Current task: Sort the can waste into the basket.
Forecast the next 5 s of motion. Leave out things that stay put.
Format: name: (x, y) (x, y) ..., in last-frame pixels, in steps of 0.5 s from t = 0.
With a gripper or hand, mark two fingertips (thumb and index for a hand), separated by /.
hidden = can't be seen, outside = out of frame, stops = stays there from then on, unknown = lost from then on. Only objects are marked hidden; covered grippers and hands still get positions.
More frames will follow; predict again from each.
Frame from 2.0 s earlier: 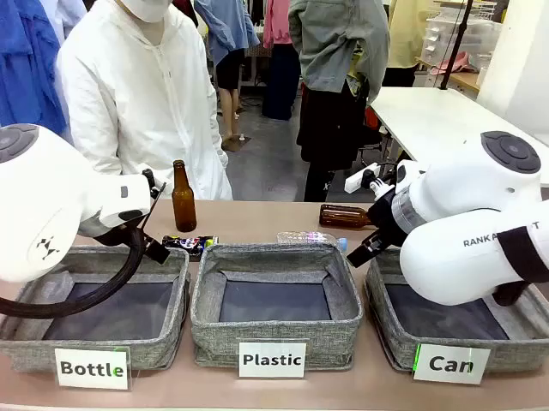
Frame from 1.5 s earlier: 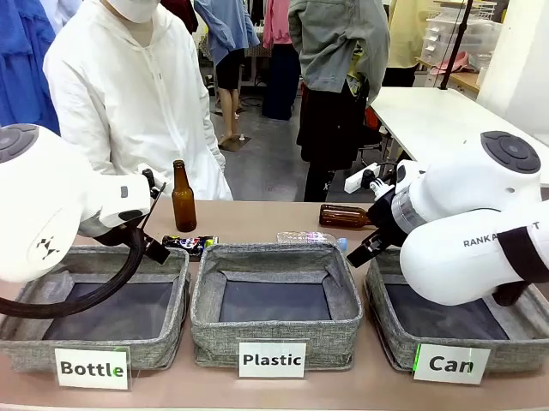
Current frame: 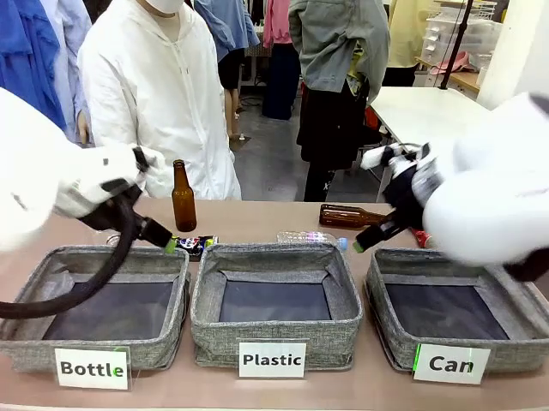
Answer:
small plastic bottle with blue cap: (311, 242) (311, 242) (311, 242) (311, 242) (311, 242) (311, 242) (311, 242) (312, 243) (310, 219) (284, 234) (271, 281)
human hand: outside outside outside outside outside (247, 158)/(246, 172) (293, 192)/(293, 210) (300, 219)/(310, 231) (305, 204)/(320, 214) (278, 210)/(292, 225) (261, 260)/(275, 278)
robot's left gripper: (172, 247)/(140, 234) (67, 191)/(47, 204) outside outside outside outside stops
robot's right gripper: (389, 232)/(357, 247) (470, 199)/(458, 185) outside outside outside outside (524, 233)/(490, 214) (519, 222)/(480, 209) (495, 221)/(454, 215) (456, 228)/(422, 224) (445, 240)/(412, 236)

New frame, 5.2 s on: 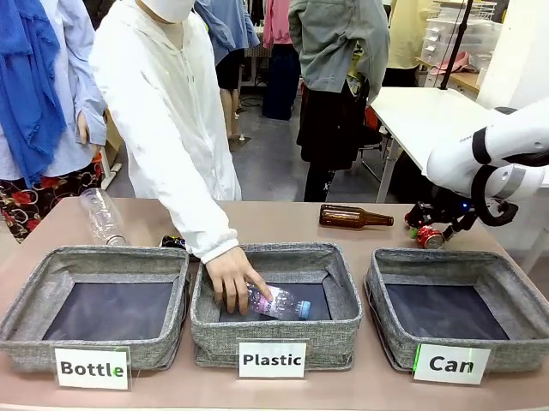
crushed red can: (424, 229) (424, 229) (428, 224) (446, 216) (476, 232) (483, 263) (479, 292) (475, 335) stops
brown glass bottle: (354, 218) (354, 218) (354, 218) (354, 218) (354, 218) (354, 218) (354, 218) (354, 218) (347, 199) (275, 176) (188, 152)
human hand: (257, 281)/(271, 300) (213, 177)/(226, 187) (139, 148)/(141, 158) (143, 145)/(146, 154) (187, 135)/(189, 142) (272, 154)/(273, 161) (332, 193)/(339, 202) (347, 207)/(360, 216) (338, 189)/(352, 198) (272, 164)/(274, 181) (192, 138)/(179, 165)
robot's right gripper: (444, 241)/(411, 237) (436, 246)/(411, 244) (435, 247)/(411, 245) (450, 227)/(424, 227) (494, 256)/(487, 272) (488, 281)/(505, 306) (489, 272)/(506, 297) (486, 271)/(504, 297) (485, 265)/(488, 283) (490, 248)/(491, 223) (492, 236)/(504, 198)

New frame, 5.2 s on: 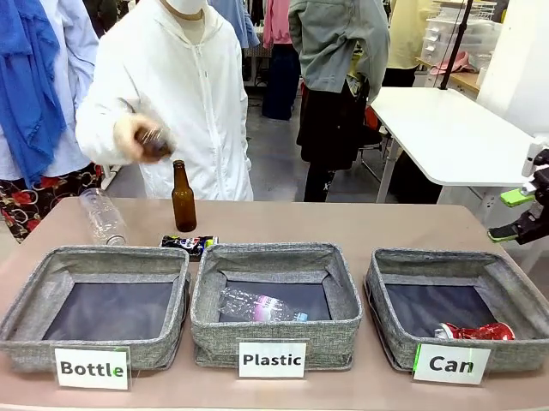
large clear plastic bottle: (103, 218) (103, 218) (103, 218) (103, 218) (103, 218) (103, 218) (105, 214) (108, 206) (112, 198) (172, 231) (232, 264)
brown glass bottle: (153, 143) (139, 266) (148, 305) (153, 303) stops
human hand: (160, 128)/(141, 158) (154, 242)/(120, 274) (166, 289)/(125, 322) (133, 190)/(128, 201) (134, 159)/(135, 169) (130, 150)/(132, 160) (128, 157)/(121, 169) (127, 172)/(106, 185) (127, 186)/(91, 201) (182, 216)/(165, 230) (236, 246)/(239, 258)
robot's left gripper: outside outside outside outside outside outside outside (39, 237)/(22, 231) outside outside outside

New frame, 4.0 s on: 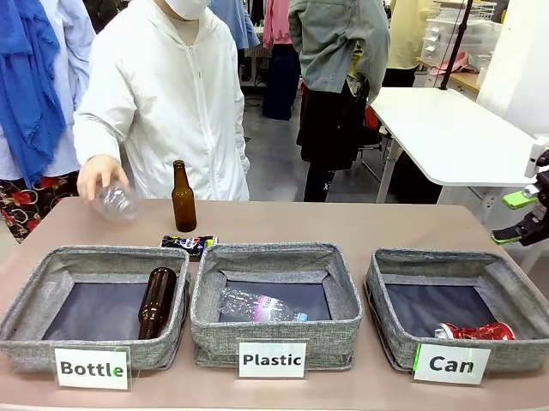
small plastic bottle with blue cap: (262, 307) (262, 311) (262, 314) (261, 318) stops
large clear plastic bottle: (112, 198) (172, 231) (232, 264) (280, 291) stops
brown glass bottle: (183, 198) (183, 198) (183, 198) (183, 198) (183, 198) (183, 198) (183, 198) (183, 198) (183, 198) (159, 212) (129, 229)
human hand: (127, 186)/(91, 201) (182, 216)/(165, 230) (236, 246)/(239, 258) (272, 255)/(289, 266) (233, 187)/(245, 198) (178, 144)/(185, 153) (136, 111)/(138, 118) (147, 141)/(147, 151) (163, 176)/(168, 185) (152, 198)/(145, 212) (134, 217)/(109, 238)
robot's left gripper: outside outside outside (30, 200)/(10, 216) (71, 205)/(55, 221) outside outside outside (85, 224)/(63, 221) (59, 205)/(38, 203) outside

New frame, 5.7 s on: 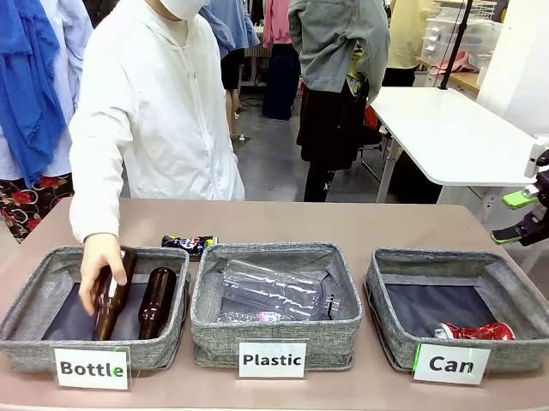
brown glass bottle: (112, 295) (123, 307) stops
human hand: (123, 283)/(91, 313) (129, 258)/(96, 270) (205, 170)/(208, 178) outside outside outside outside outside outside outside outside
robot's left gripper: outside outside outside (39, 202)/(22, 199) (91, 219)/(71, 213) (106, 219)/(98, 203) (155, 213)/(174, 188) (180, 233)/(197, 207) (203, 248)/(213, 225) (193, 257)/(204, 237) (195, 262)/(206, 242)

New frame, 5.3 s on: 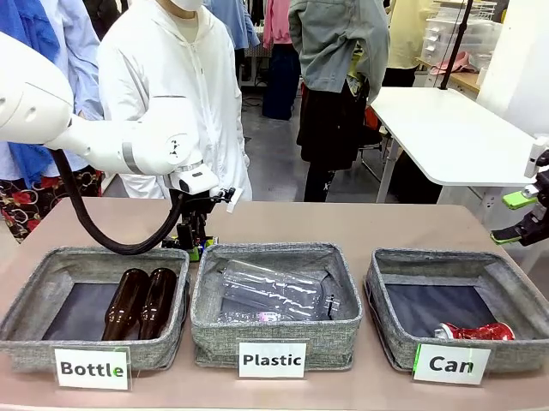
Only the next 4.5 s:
crushed black can: (190, 247) (182, 229) (174, 211) (162, 198) (129, 206) (223, 207) (348, 213) (415, 234) (431, 263) (447, 291)
robot's left gripper: (199, 263)/(207, 247) (199, 261)/(204, 251) (199, 257)/(204, 246) (172, 201)/(177, 190) (140, 219)/(147, 205) (193, 220)/(200, 205) (378, 221)/(383, 204) (475, 272)/(483, 256) (473, 284)/(485, 268) (465, 283)/(483, 257)
robot's right gripper: (494, 238)/(504, 203) (494, 238)/(504, 203) (494, 238)/(504, 203) (495, 238)/(504, 203) (494, 238)/(504, 203) (494, 238)/(504, 203) outside outside outside outside

